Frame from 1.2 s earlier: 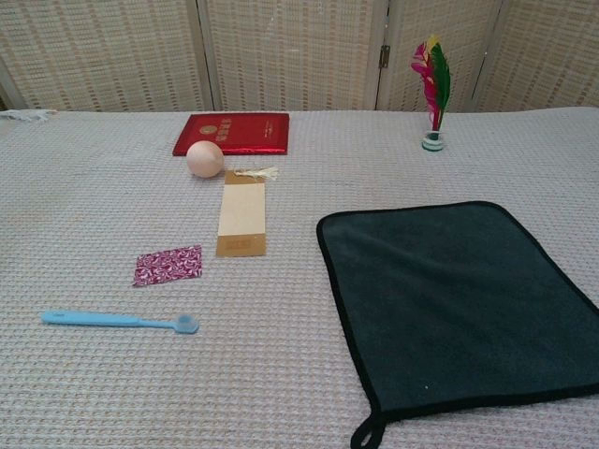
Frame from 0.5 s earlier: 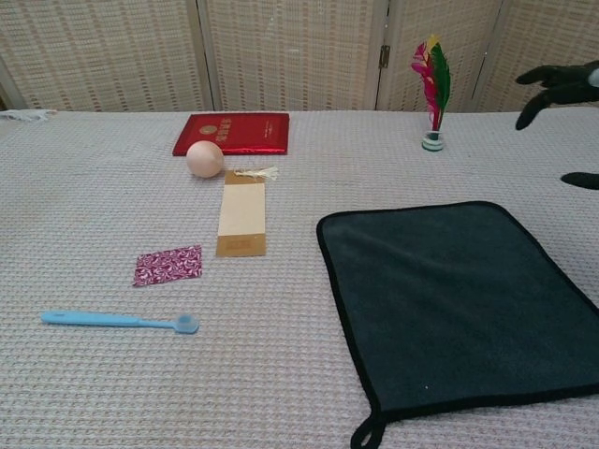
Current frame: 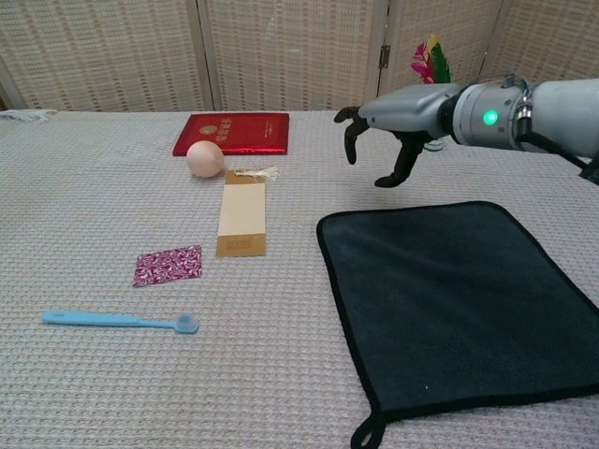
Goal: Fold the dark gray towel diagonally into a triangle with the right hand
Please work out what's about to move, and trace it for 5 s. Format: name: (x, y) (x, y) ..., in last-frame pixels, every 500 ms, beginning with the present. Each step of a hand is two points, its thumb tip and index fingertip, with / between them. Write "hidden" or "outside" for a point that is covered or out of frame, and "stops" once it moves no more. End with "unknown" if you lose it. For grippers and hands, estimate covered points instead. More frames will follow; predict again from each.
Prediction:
dark gray towel with yellow underside: (464, 307) (464, 307) (464, 307) (464, 307) (465, 306) (474, 311) (492, 320) (508, 324) (516, 326) stops
right five-fingered robot hand: (376, 183)/(352, 163) (347, 212)/(328, 196) (335, 225)/(318, 212) (336, 226)/(334, 216) (341, 223)/(340, 214) (406, 240)/(403, 231) (528, 293)/(522, 282) (597, 339)/(592, 328) (597, 347)/(597, 332) (597, 341)/(576, 310) (597, 336)/(548, 289)

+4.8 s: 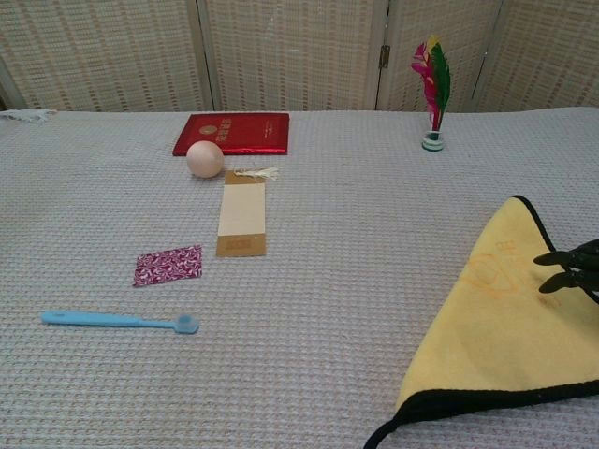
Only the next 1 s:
right five-fingered robot hand: (597, 337)/(541, 290) (597, 335)/(557, 288) outside

